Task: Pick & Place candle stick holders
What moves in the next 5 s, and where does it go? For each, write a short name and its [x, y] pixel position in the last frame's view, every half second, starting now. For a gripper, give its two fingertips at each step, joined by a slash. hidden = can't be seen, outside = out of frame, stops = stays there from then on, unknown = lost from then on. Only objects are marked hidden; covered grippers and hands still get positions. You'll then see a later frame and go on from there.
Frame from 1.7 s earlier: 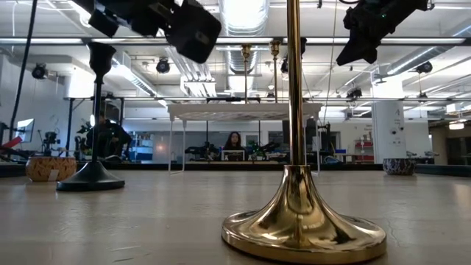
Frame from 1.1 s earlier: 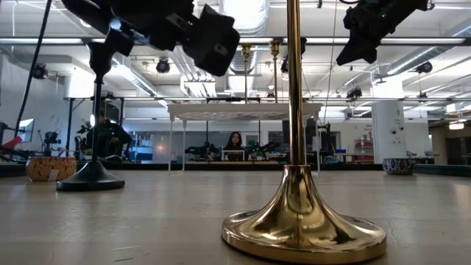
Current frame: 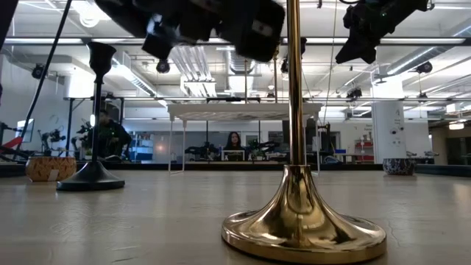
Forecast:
gold candlestick holder: [300, 132] [300, 132] [300, 132] [292, 117] [273, 78] [255, 40] [235, 26] [214, 39] [212, 54] [214, 69] [215, 74]
robot's left gripper: outside outside outside outside outside outside outside [215, 8]/[215, 7] [206, 27]/[207, 26] [216, 47]/[216, 47] [218, 55]/[218, 54]

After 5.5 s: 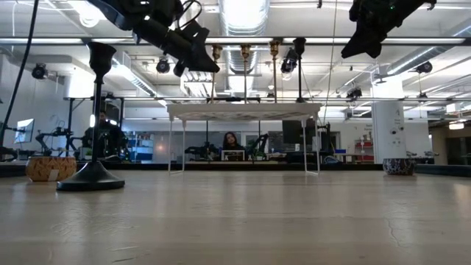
black candlestick holder: [95, 118] [95, 118] [95, 118] [95, 118] [95, 118] [95, 118] [95, 118] [95, 118] [95, 118] [95, 119] [129, 84]
robot's left gripper: [216, 60]/[216, 60] [216, 62]/[216, 62] [215, 65]/[217, 62] [212, 68]/[217, 63] [200, 61]/[205, 54] [168, 42]/[169, 30] [120, 38]/[104, 17] [108, 80]/[87, 57] [115, 75]/[90, 55] [121, 75]/[106, 65] [144, 37]/[143, 36]

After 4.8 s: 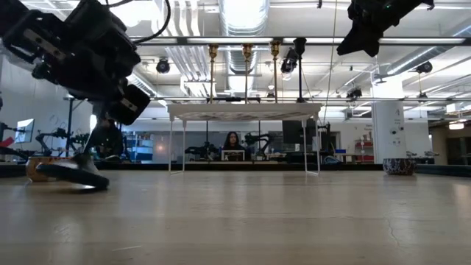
black candlestick holder: [96, 121] [169, 48] [193, 48] [191, 57] [190, 65] [189, 73] stops
robot's left gripper: [123, 70]/[122, 69] [187, 8]/[187, 7] [195, 32]/[195, 32] [195, 48]/[196, 48] [193, 54]/[193, 53] [193, 58]/[194, 57] [194, 60]/[195, 60] [192, 63]/[195, 61] [180, 61]/[186, 57] [149, 45]/[152, 37] [106, 48]/[108, 26]

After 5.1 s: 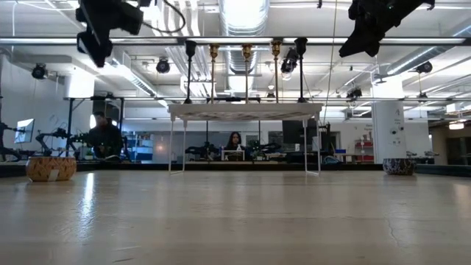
robot's left gripper: [99, 57]/[102, 34] [68, 106]/[71, 91] [33, 121]/[38, 109] [62, 115]/[73, 105] [58, 130]/[72, 120] [49, 149]/[66, 135] [53, 167]/[67, 153] [47, 172]/[51, 160] [58, 169]/[55, 165] [52, 176]/[51, 175] [44, 174]/[41, 173]

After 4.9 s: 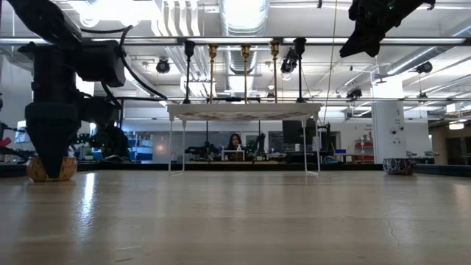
round orange patterned candle holder: [52, 169] [62, 147] [92, 99] [118, 67] [117, 63] [163, 59] [189, 46] [187, 46] [186, 46] [193, 39] [199, 34]
robot's left gripper: [45, 176]/[42, 176] [67, 147]/[67, 138] [98, 104]/[98, 87] [134, 57]/[132, 34] [125, 65]/[121, 49] [170, 60]/[166, 46] [196, 46]/[191, 33] [194, 46]/[188, 33] [193, 46]/[188, 33] [199, 42]/[188, 30] [217, 17]/[186, 25]

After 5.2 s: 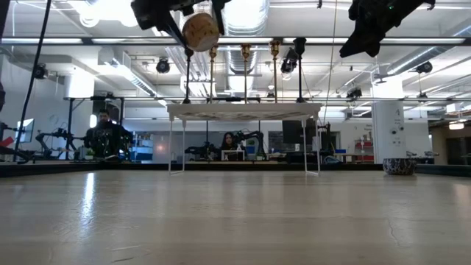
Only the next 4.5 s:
round orange patterned candle holder: [201, 32] [211, 48] [213, 58] [214, 67] [215, 76] [218, 80] [221, 84] [222, 89] [222, 93] [222, 97]
robot's left gripper: [221, 18]/[189, 31] [228, 37]/[198, 46] [231, 50]/[202, 54] [226, 67]/[198, 71] [230, 70]/[202, 75] [239, 73]/[212, 80] [236, 77]/[209, 83] [237, 86]/[211, 91] [235, 89]/[210, 94] [234, 90]/[209, 95]

